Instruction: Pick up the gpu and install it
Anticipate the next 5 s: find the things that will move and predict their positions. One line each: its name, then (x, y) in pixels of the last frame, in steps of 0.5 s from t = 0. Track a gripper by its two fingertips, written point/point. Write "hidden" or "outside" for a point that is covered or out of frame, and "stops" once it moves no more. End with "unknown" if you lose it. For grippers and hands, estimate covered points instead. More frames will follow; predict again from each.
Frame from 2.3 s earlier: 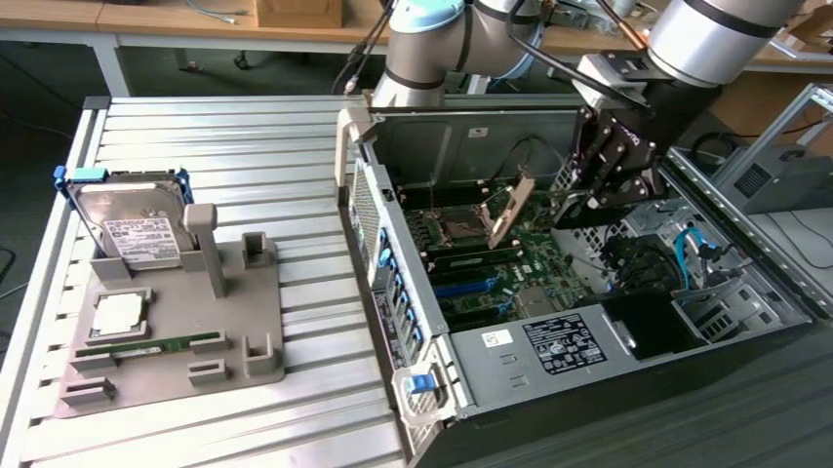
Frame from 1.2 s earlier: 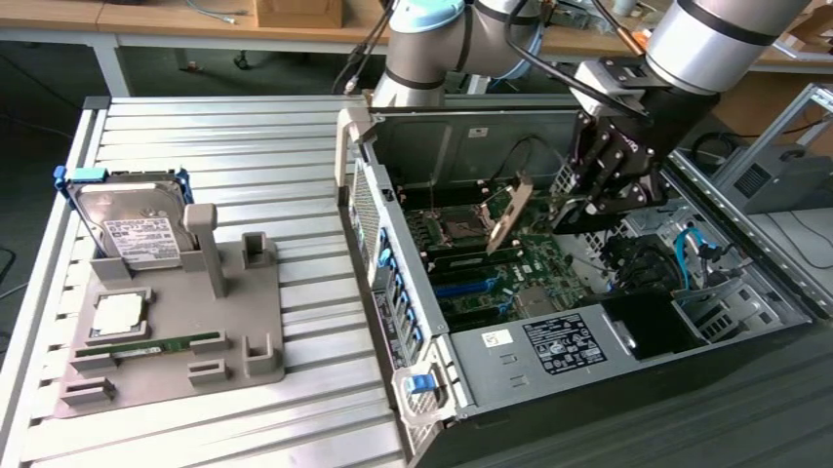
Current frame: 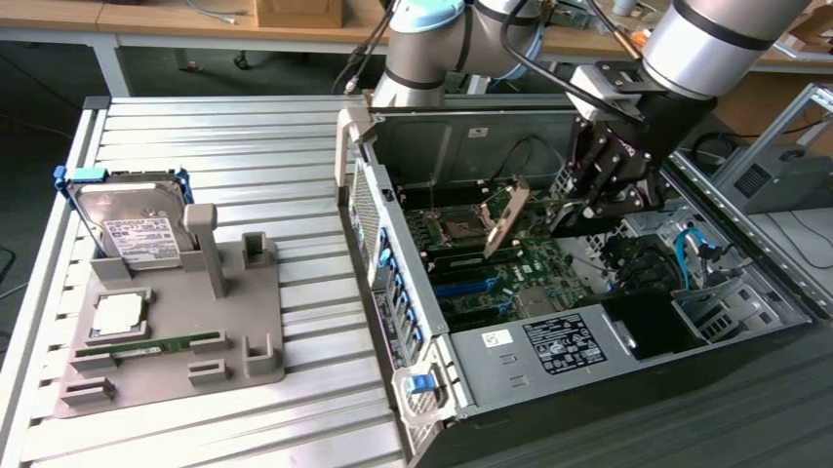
graphics card with metal bracket: (536, 221) (535, 223) (533, 224) (531, 225) (530, 227) (528, 228) (527, 229) (525, 230) stops
gripper: (567, 211)/(574, 222) (565, 213)/(572, 224) (564, 214)/(570, 226) (562, 215)/(569, 227) (561, 216)/(568, 228) (560, 217)/(566, 229) (557, 218)/(564, 230) (554, 220)/(560, 232) stops

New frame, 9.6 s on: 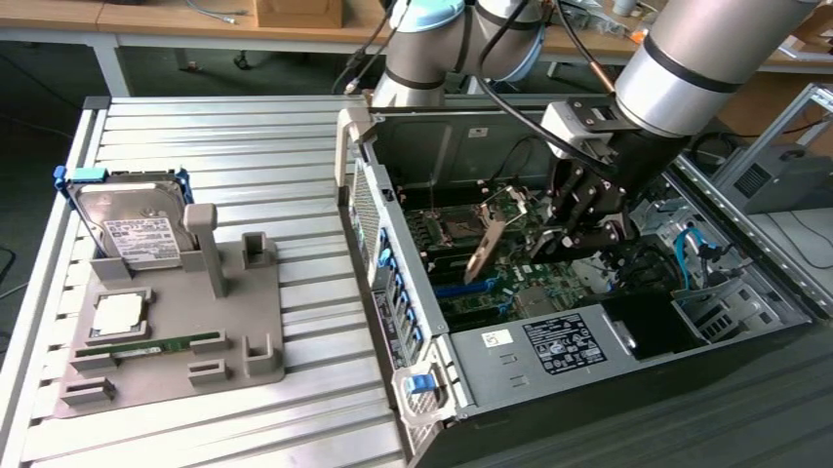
graphics card with metal bracket: (515, 248) (513, 250) (508, 252) (503, 252) (498, 252) (495, 253) (492, 254) (489, 256) (487, 257) stops
gripper: (547, 238)/(553, 250) (544, 239)/(551, 251) (539, 241)/(545, 254) (535, 243)/(541, 255) (529, 241)/(535, 254) (524, 243)/(530, 255) (520, 245)/(526, 257) (519, 247)/(525, 259) stops

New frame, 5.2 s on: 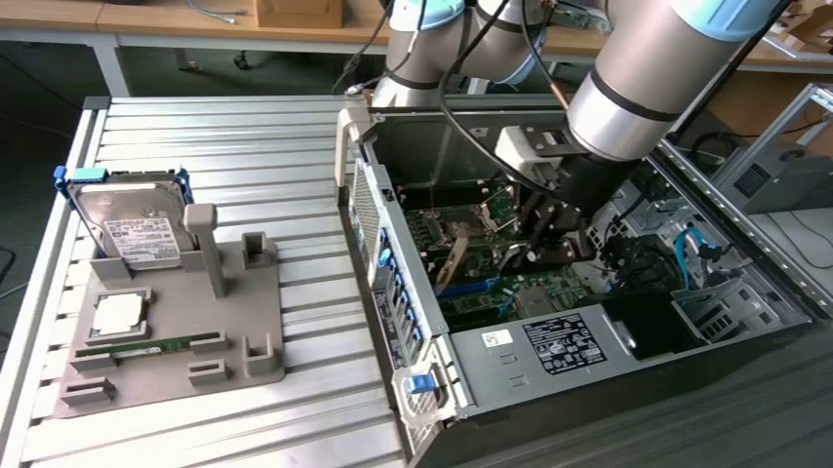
graphics card with metal bracket: (483, 260) (480, 260) (477, 260) (475, 260) (472, 260) (469, 261) (465, 261) (463, 261) (459, 262) stops
gripper: (514, 251)/(520, 263) (511, 252)/(516, 264) (507, 253)/(513, 265) (505, 252)/(510, 264) (503, 253)/(508, 265) (500, 254)/(506, 266) (494, 255)/(499, 267) (491, 255)/(496, 267) stops

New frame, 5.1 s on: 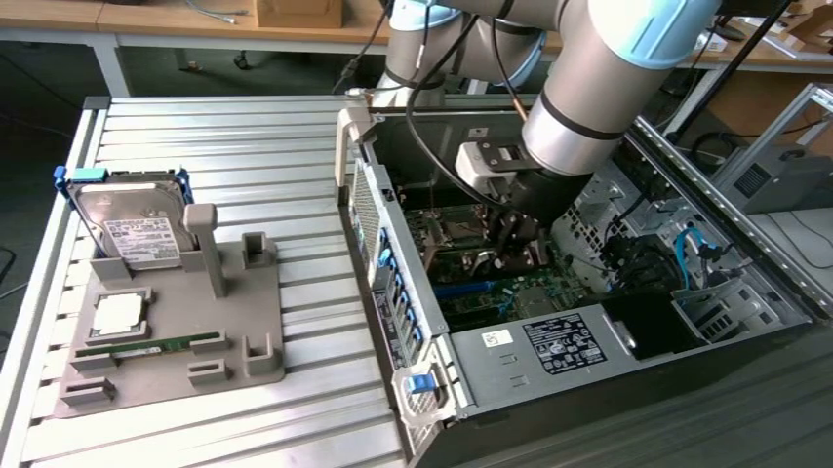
gripper: (484, 258)/(489, 269) (483, 257)/(487, 268) (481, 259)/(486, 270) (481, 261)/(485, 273) (479, 260)/(483, 272) (475, 260)/(480, 272) (472, 262)/(477, 273) stops

